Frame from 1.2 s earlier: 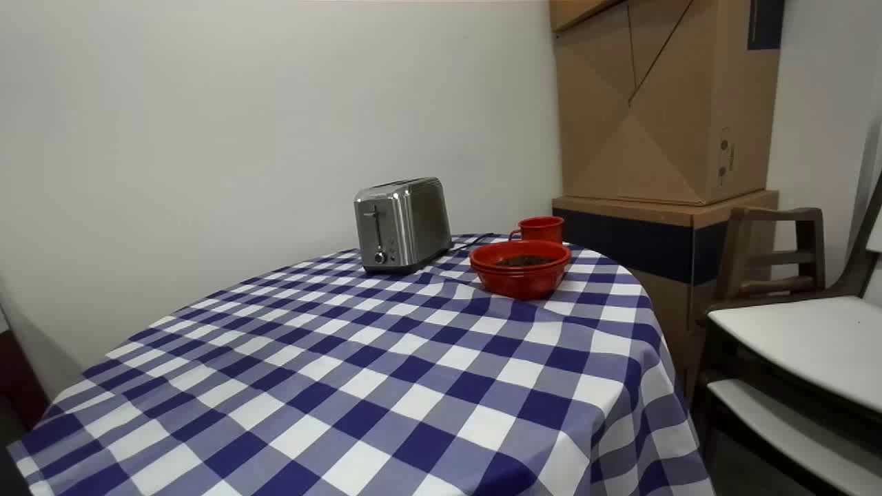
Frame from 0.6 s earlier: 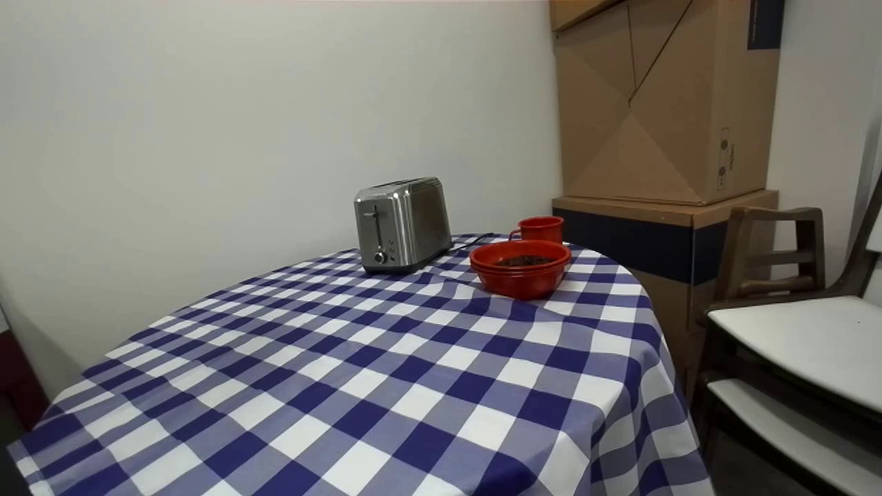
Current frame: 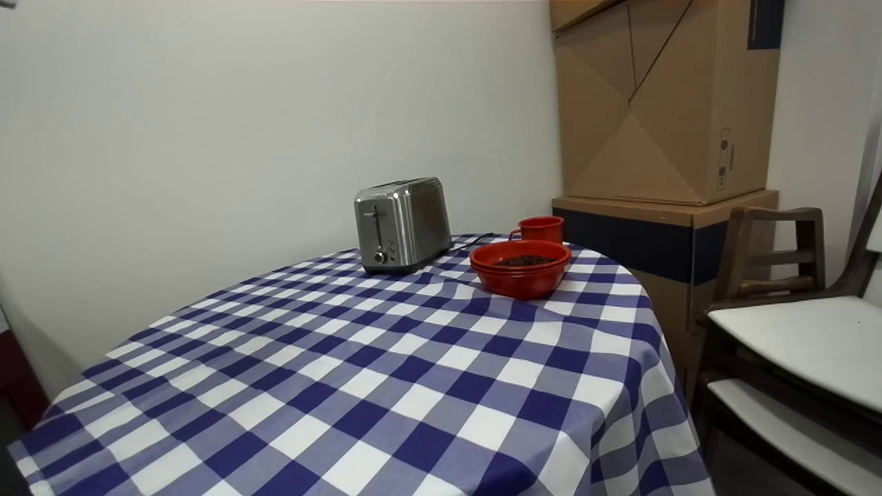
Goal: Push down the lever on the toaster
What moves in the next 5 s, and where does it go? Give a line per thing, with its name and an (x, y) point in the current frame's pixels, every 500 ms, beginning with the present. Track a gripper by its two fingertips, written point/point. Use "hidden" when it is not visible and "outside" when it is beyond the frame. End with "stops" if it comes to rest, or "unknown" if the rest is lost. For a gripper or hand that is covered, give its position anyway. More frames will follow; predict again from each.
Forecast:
toaster lever: (371, 214) (371, 214) (371, 214) (371, 214) (371, 214) (371, 214) (371, 214) (371, 214) (371, 214) (375, 232) (377, 244)
gripper: outside (201, 54)/(156, 100) (296, 90)/(252, 117) (336, 97)/(301, 122) (360, 141)/(347, 149) (368, 150)/(367, 150) (371, 169)/(371, 169) (380, 191)/(380, 191) (377, 210)/(377, 211) (379, 230)/(378, 231) (383, 243)/(382, 243)

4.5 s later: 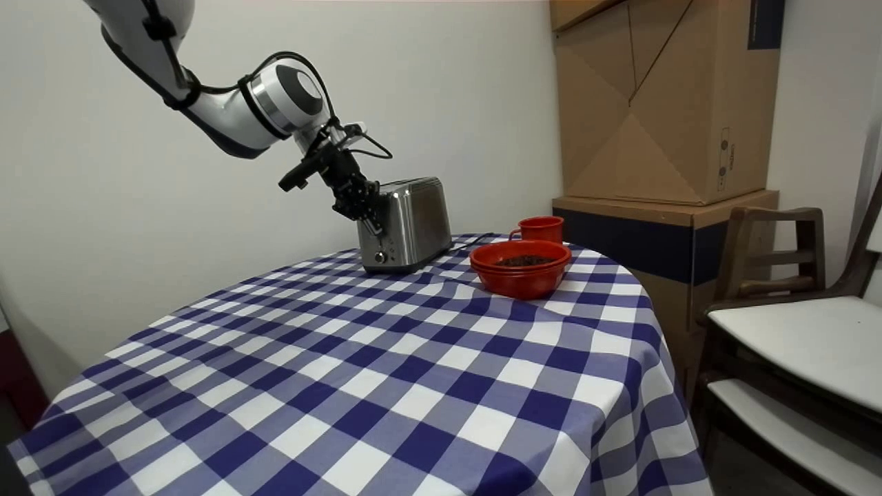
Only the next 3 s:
gripper: (379, 233)/(379, 233) (383, 243)/(382, 243) (364, 246)/(351, 251) (325, 184)/(284, 197) (293, 164)/(243, 181) (271, 135)/(225, 162) (218, 101)/(180, 128)

